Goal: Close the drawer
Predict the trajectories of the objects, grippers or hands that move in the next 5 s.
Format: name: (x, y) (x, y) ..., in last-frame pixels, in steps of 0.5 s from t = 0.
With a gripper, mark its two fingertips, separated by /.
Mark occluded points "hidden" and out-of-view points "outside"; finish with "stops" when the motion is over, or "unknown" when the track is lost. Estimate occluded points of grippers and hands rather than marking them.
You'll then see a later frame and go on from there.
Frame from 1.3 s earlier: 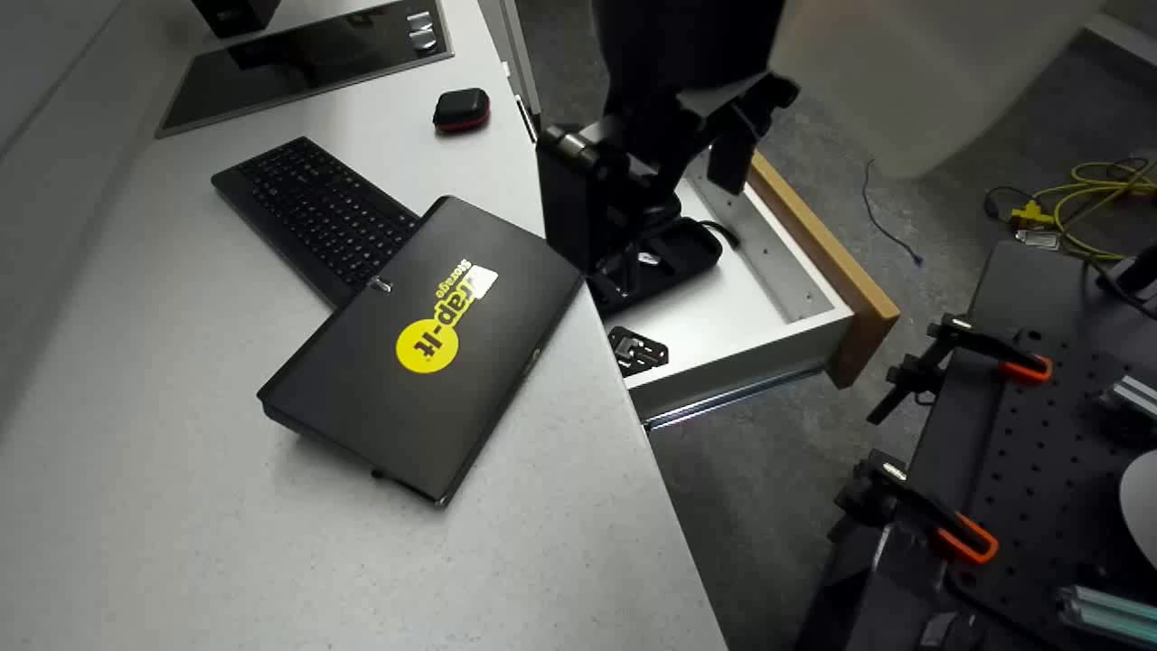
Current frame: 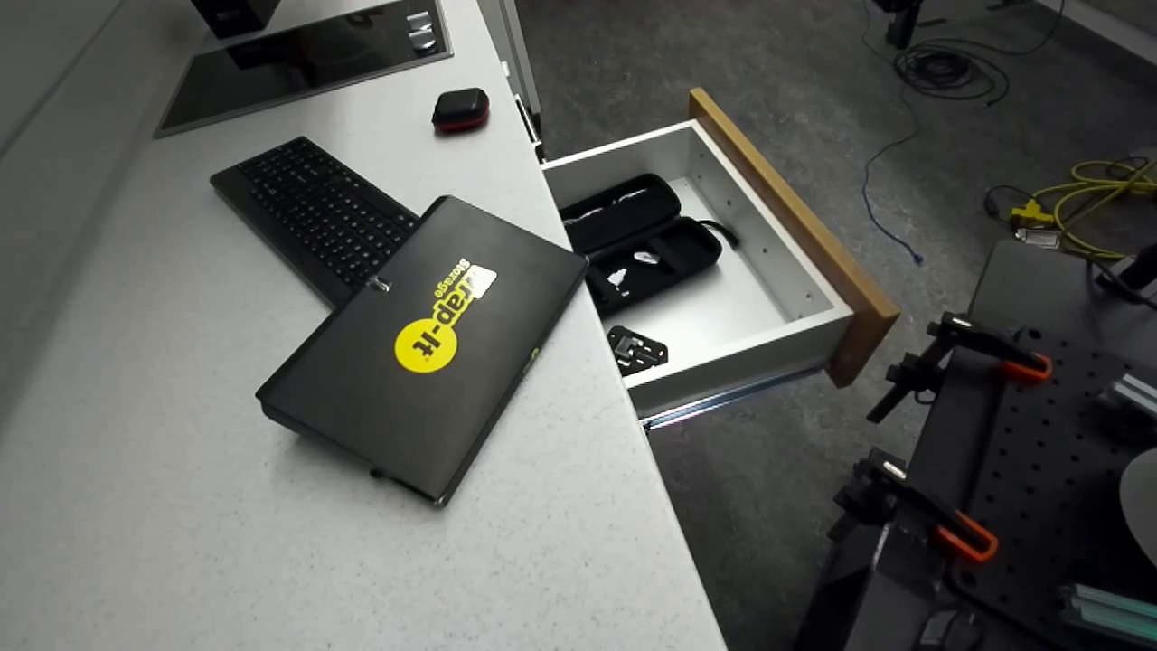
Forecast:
white drawer with wooden front: (701, 268) (701, 268) (701, 268) (701, 268) (701, 268) (699, 268) (683, 273) (642, 284) (601, 296) (578, 302) hidden
robot gripper: (897, 45)/(1003, 4) (911, 59)/(1020, 19) (909, 84)/(1014, 48) (863, 135)/(948, 109) (831, 159)/(908, 137) (808, 172)/(883, 152) (751, 195)/(821, 181) (713, 207)/(780, 196) (675, 219)/(739, 211) (630, 235)/(691, 229) (577, 254)/(635, 250)

